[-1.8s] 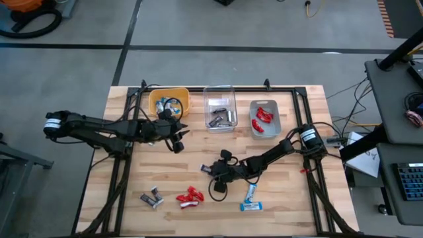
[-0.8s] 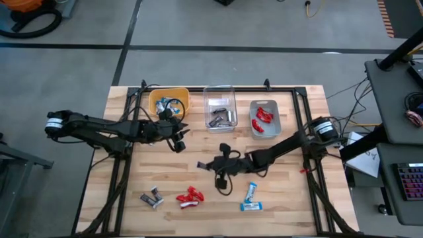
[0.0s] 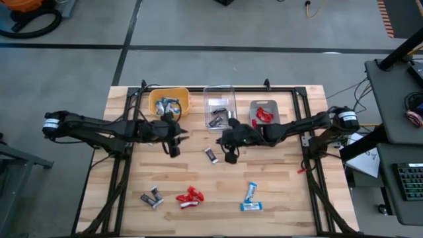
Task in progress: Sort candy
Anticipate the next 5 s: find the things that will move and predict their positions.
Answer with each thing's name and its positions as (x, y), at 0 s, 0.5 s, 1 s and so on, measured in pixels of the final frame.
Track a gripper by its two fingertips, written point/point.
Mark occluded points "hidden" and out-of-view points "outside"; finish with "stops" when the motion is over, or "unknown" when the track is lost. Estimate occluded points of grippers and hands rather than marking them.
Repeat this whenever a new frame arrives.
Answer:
dark brown candy bar: (211, 155) (211, 155) (211, 155) (211, 155) (211, 155) (208, 156) (206, 151) (215, 120) hidden hidden (222, 115)
robot's left gripper: (188, 132)/(189, 136) (202, 152)/(201, 153) (205, 152)/(205, 152) (205, 151)/(205, 151) (205, 151)/(205, 151) (200, 149)/(200, 149) (195, 148)/(195, 148) (193, 151)/(193, 151) (192, 156)/(192, 157) (190, 164)/(188, 171) (193, 177)/(189, 186)
robot's right gripper: (216, 142)/(216, 141) (218, 156)/(218, 156) (210, 157)/(210, 155) (209, 157)/(213, 150) (210, 160)/(213, 153) (210, 158)/(211, 157) (207, 153)/(207, 153) (217, 119)/(217, 119) (222, 111)/(223, 109) (217, 113)/(222, 107) (213, 137)/(217, 129)

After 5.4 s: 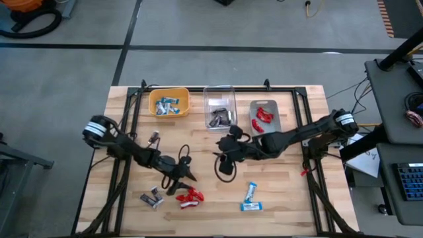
red candy bar: (196, 194) (196, 194) (197, 194) (202, 187) (208, 169) (208, 168) (208, 166) (220, 154) (243, 129) (255, 118) (257, 119)
robot's left gripper: (196, 182)/(193, 189) (198, 191)/(195, 197) (197, 193)/(197, 194) (202, 186)/(202, 187) (207, 168)/(207, 169) (207, 167)/(207, 167) (208, 165)/(207, 167) (208, 160)/(206, 166) (192, 147)/(192, 153) (182, 145)/(182, 150) (181, 145)/(182, 150)
robot's right gripper: (214, 152)/(216, 143) (214, 154)/(217, 146) (216, 156)/(218, 148) (213, 169)/(214, 160) (209, 172)/(210, 162) (209, 170)/(209, 165) (210, 166)/(210, 166) (218, 161)/(218, 160) (241, 127)/(242, 127) (260, 112)/(260, 112) (257, 114)/(262, 111)

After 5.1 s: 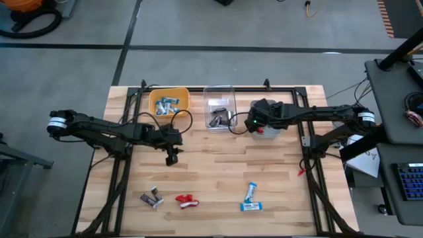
blue and white candy bar: (251, 192) (251, 192) (251, 192) (251, 192) (251, 192) (251, 192) (250, 193) (242, 188) (229, 181) (213, 175) (209, 176)
robot's left gripper: (182, 145)/(183, 150) (185, 148)/(186, 153) (186, 147)/(186, 153) (186, 147)/(186, 153) (185, 148)/(185, 154) (185, 148)/(185, 154) (185, 148)/(185, 154) (190, 148)/(190, 154) (196, 158)/(194, 164) (203, 165)/(199, 173) (208, 167)/(204, 176)
robot's right gripper: (256, 116)/(261, 113) (245, 150)/(249, 147) (251, 186)/(256, 184) (248, 195)/(253, 192) (249, 196)/(256, 192) (248, 193)/(255, 190) (249, 192)/(256, 190) (245, 186)/(248, 185) (233, 177)/(234, 176) (215, 179)/(215, 177) (208, 177)/(208, 176)

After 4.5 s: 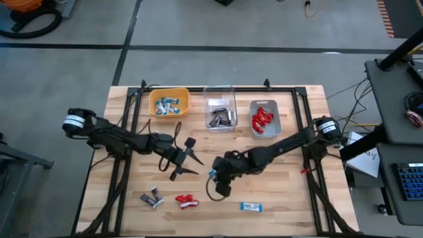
blue and white candy bar: (213, 175) (209, 176) (207, 178) (198, 167) (172, 138) hidden hidden (180, 109) stops
robot's left gripper: (203, 165)/(199, 173) (208, 167)/(204, 176) (206, 173)/(206, 173) (201, 167)/(201, 167) (174, 129)/(174, 129) (167, 99)/(167, 99) (169, 95)/(169, 95) (165, 94)/(169, 99) (157, 124)/(161, 128) (148, 133)/(153, 137) (151, 134)/(156, 138)
robot's right gripper: (215, 179)/(215, 177) (208, 177)/(208, 176) (207, 177)/(208, 175) (213, 170)/(214, 164) (218, 163)/(219, 157) stops

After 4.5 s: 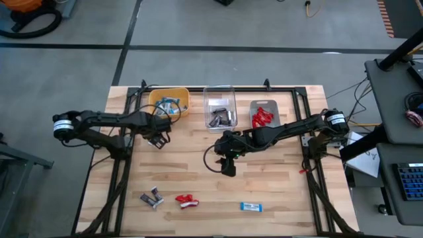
dark brown candy bar: (153, 138) hidden hidden hidden (195, 149) (202, 151) (203, 151) (205, 141) (208, 130) (211, 120) (215, 111)
robot's left gripper: (148, 133)/(153, 137) (151, 134)/(156, 138) (152, 136)/(154, 137) (176, 141)/(176, 141) (196, 150)/(196, 150) (203, 152)/(203, 153) (204, 152)/(204, 153) (204, 150)/(203, 154) (194, 150)/(193, 157) (183, 154)/(182, 159) (180, 161)/(179, 166)
robot's right gripper: (216, 161)/(217, 155) (216, 162)/(216, 154) (216, 161)/(216, 154) (212, 163)/(212, 156) (202, 154)/(202, 147) (203, 154)/(204, 146) (204, 152)/(204, 149) (204, 151)/(204, 150) (203, 144)/(203, 144) (215, 108)/(215, 108) (223, 94)/(225, 92)

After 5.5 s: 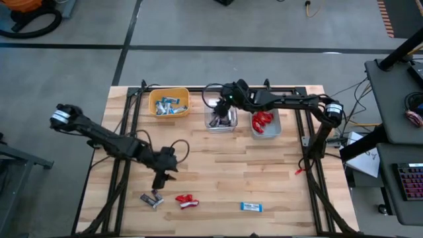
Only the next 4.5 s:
red candy bar: (184, 198) (184, 198) (185, 197) (186, 194) (190, 188) (197, 177) (202, 171) (203, 168) (205, 166) (206, 163)
robot's left gripper: (177, 172)/(175, 179) (176, 189)/(173, 196) (180, 194)/(178, 201) (180, 196)/(180, 198) (185, 190)/(185, 190) (193, 178)/(193, 178) (198, 173)/(198, 174) (198, 173)/(198, 174) (199, 172)/(198, 175) (194, 167)/(193, 172)
robot's right gripper: (220, 97)/(225, 92) (216, 108)/(220, 101) (214, 117)/(218, 111) (214, 126)/(217, 119) (211, 161)/(211, 152) (206, 176)/(204, 166) (201, 175)/(200, 166) (201, 172)/(200, 168) (201, 170)/(200, 169) (204, 157)/(204, 156)

